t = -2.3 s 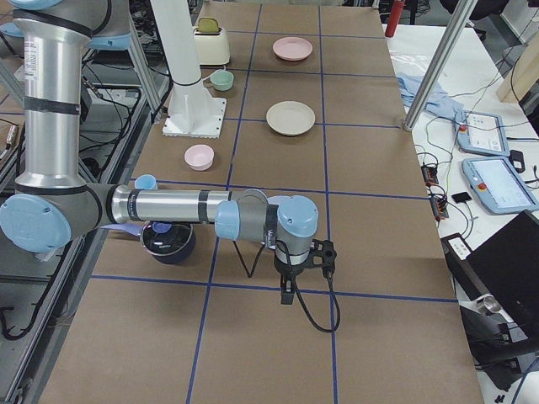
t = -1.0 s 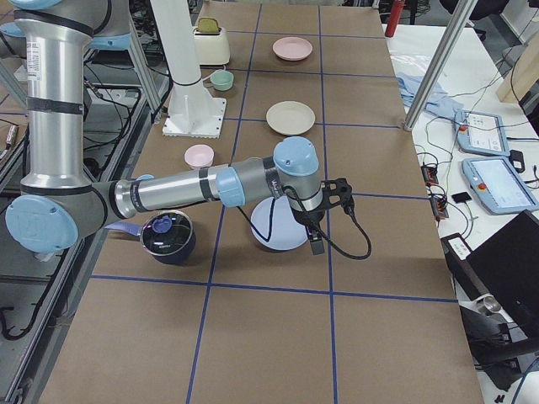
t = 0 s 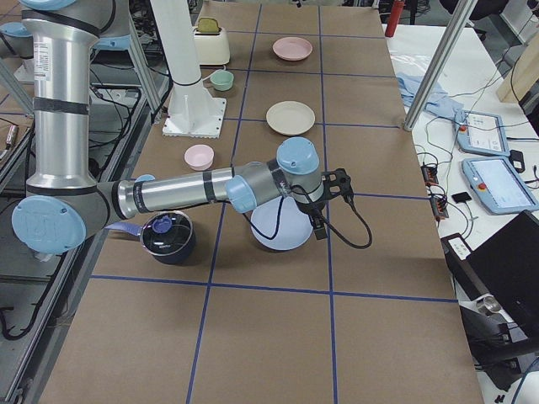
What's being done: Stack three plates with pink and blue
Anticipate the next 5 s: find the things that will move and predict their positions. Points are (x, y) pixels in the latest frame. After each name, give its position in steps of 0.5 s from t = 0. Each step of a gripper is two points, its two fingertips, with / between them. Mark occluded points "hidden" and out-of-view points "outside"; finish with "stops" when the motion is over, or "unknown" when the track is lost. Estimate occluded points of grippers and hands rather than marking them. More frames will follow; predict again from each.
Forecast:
pink plate: (292, 49) (292, 49) (292, 49) (292, 49) (290, 50) (287, 51) (287, 61) (291, 80) (295, 99) (294, 110) (291, 117)
left gripper: (299, 8)/(299, 5) (296, 19)/(296, 16) (294, 30)/(294, 27) (291, 41)/(291, 38) (291, 41)/(291, 38) (291, 41)/(291, 39) (292, 49)/(292, 47) (294, 68)/(294, 65) (296, 86)/(296, 83) (294, 95)/(294, 92) (292, 97)/(292, 94)

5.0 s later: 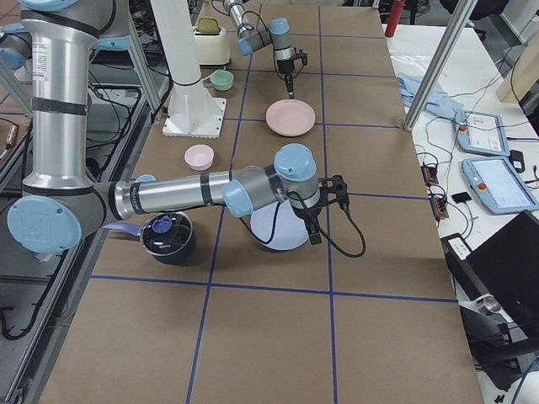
light blue plate: (280, 223) (281, 223) (282, 224) (283, 224) (284, 223) (282, 222) (283, 215) (297, 185) (323, 131) (320, 115) (306, 114)
right gripper: (316, 245)/(315, 239) (300, 244)/(301, 239) (285, 244)/(287, 238) (273, 248)/(277, 243) (267, 257)/(271, 252) (269, 257)/(272, 253) (275, 248)/(278, 245) (290, 215)/(292, 212) (312, 159)/(314, 157) (309, 139)/(311, 137) (296, 133)/(298, 131)
left gripper: (291, 99)/(291, 96) (301, 72)/(301, 68) (310, 44)/(310, 40) (314, 26)/(314, 23) (315, 19)/(315, 16) (316, 19)/(316, 17) (316, 19)/(316, 17) (316, 19)/(316, 17) outside outside outside

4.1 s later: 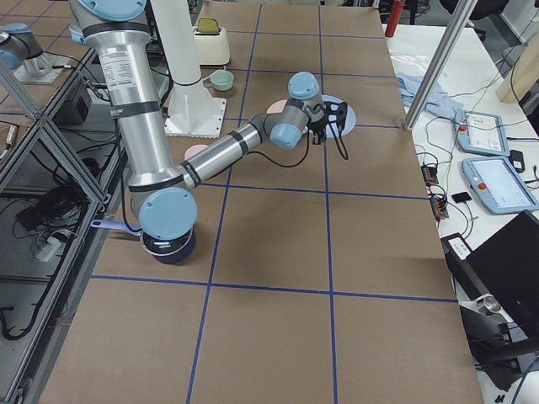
light blue plate: (330, 116) (316, 115) (302, 113) (291, 113) stops
right gripper: (318, 144)/(320, 141) (306, 138)/(308, 135) (293, 131)/(295, 129) (283, 127)/(286, 125) (282, 131)/(287, 128) (305, 134)/(308, 131) (309, 186)/(314, 184) (313, 238)/(320, 236) (308, 258)/(313, 254) (300, 270)/(304, 266) (292, 281)/(295, 276)

